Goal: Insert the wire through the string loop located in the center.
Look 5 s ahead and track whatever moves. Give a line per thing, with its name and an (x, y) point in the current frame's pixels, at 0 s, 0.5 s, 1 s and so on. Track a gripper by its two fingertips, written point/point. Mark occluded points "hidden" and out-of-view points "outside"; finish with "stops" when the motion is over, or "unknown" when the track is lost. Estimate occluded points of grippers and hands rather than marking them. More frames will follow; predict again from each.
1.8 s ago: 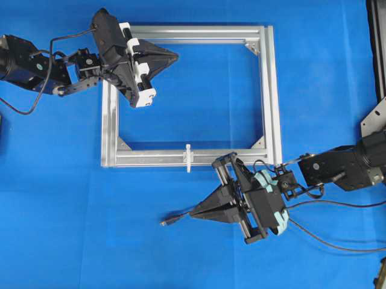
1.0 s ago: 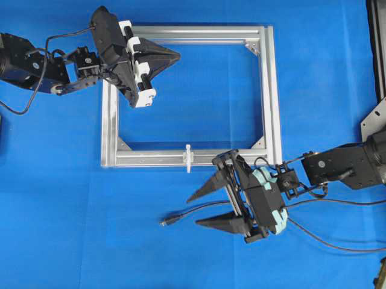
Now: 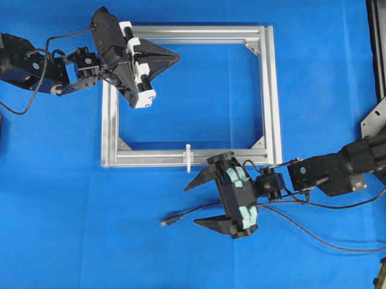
black wire with USB plug: (273, 219) (273, 219) (272, 217) (272, 217) (273, 216) (273, 216) (273, 216) (273, 216) (274, 216) (287, 210) (298, 197)
robot's right gripper: (194, 228)/(185, 189) (192, 226)/(184, 191) (188, 209)/(188, 208) (189, 209)/(188, 208) (192, 209)/(192, 208) (193, 212)/(193, 211) (193, 212)/(193, 211) (193, 212)/(193, 211) (193, 212)/(193, 211) (220, 204)/(219, 202) (238, 198)/(237, 197)

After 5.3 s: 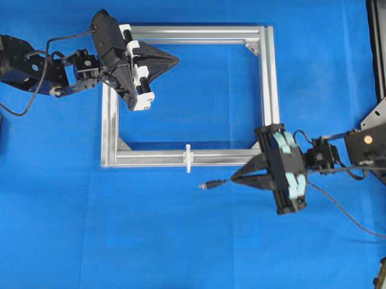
black wire with USB plug: (297, 189) (294, 171) (294, 170) (294, 170) (294, 170) (294, 170) (291, 171) (277, 176) (270, 179) stops
robot's left gripper: (175, 63)/(176, 66) (174, 64)/(175, 66) (174, 64)/(175, 66) (174, 64)/(175, 66) (174, 64)/(175, 66) (174, 64)/(175, 66) (174, 64)/(175, 67) (174, 64)/(175, 67) (174, 64)/(175, 67) (174, 95)/(174, 98) (170, 161)/(169, 164)
robot's right gripper: (233, 182)/(233, 181) (228, 156)/(228, 155) (227, 154)/(227, 153) (227, 154)/(227, 153) (227, 154)/(227, 153) (227, 154)/(227, 153) (224, 154)/(224, 153) (194, 160)/(194, 158) (185, 161)/(185, 160) stops

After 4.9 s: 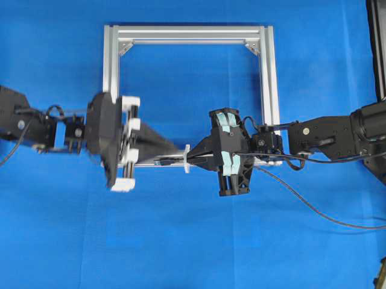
robot's left gripper: (171, 150)/(171, 153) (165, 178)/(164, 181) (170, 153)/(163, 196) (171, 150)/(164, 192) (170, 150)/(164, 191) (169, 147)/(164, 187) (169, 147)/(165, 187) (170, 148)/(165, 188) (170, 149)/(166, 187) (169, 165)/(168, 171) (169, 164)/(168, 171)

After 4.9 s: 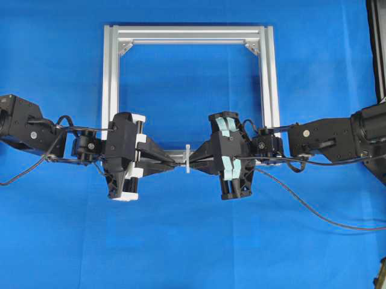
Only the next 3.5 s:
black wire with USB plug: (270, 182) (265, 184) (254, 186) (231, 189) stops
robot's left gripper: (169, 164)/(168, 171) (169, 165)/(168, 171) (132, 158)/(131, 164) (93, 155)/(92, 162) (89, 144)/(86, 166) (86, 124)/(81, 164) (87, 121)/(82, 162) (88, 121)/(83, 162)
robot's right gripper: (187, 164)/(187, 162) (193, 182)/(191, 142) (195, 181)/(193, 141) (196, 181)/(194, 140) (195, 180)/(193, 139) (197, 181)/(195, 140) (203, 178)/(200, 133) (204, 177)/(201, 131)

